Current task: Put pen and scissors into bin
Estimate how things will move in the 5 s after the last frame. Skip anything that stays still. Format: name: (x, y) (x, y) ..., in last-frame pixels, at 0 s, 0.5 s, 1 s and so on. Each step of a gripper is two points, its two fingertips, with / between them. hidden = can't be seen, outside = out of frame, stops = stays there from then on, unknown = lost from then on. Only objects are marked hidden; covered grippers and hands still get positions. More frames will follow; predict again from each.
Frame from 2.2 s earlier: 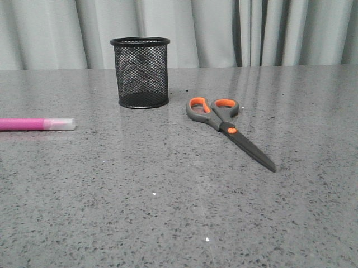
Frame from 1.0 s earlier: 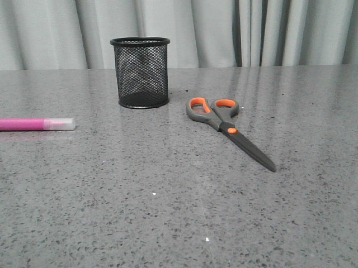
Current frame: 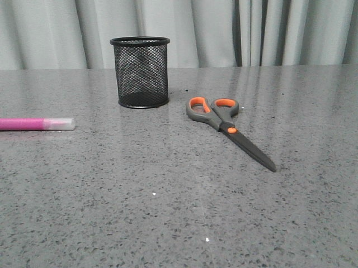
pink pen with clear cap: (31, 124) (31, 124) (31, 124) (32, 123) (35, 118) (37, 111) hidden (144, 21) (144, 49) (142, 62) (141, 61)
robot's left gripper: outside outside outside (19, 107)/(17, 115) (36, 114)/(30, 122) (68, 42)/(68, 43) outside (148, 4)/(151, 3) outside outside outside
robot's right gripper: outside outside outside outside outside outside outside outside outside (343, 56)/outside (253, 69)/(279, 66)

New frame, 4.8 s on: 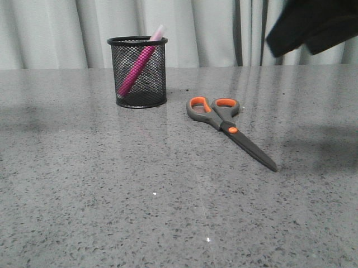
gray and orange scissors: (228, 127) (228, 127) (228, 127) (229, 127) (226, 115) (208, 69) (161, 19) (142, 11) (141, 29) (138, 39) (134, 44)
robot's right gripper: (276, 49)/(304, 46) (226, 94)/(251, 91) (213, 116)/(238, 108) (208, 122)/(233, 114) (213, 120)/(225, 117) (198, 30)/(211, 29) outside outside (134, 19)/(146, 18) (135, 27)/(147, 26) (129, 26)/(148, 24)

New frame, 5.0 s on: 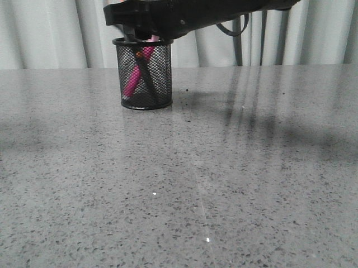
robot's right gripper: (129, 26)/(148, 24) outside outside outside outside outside outside stops

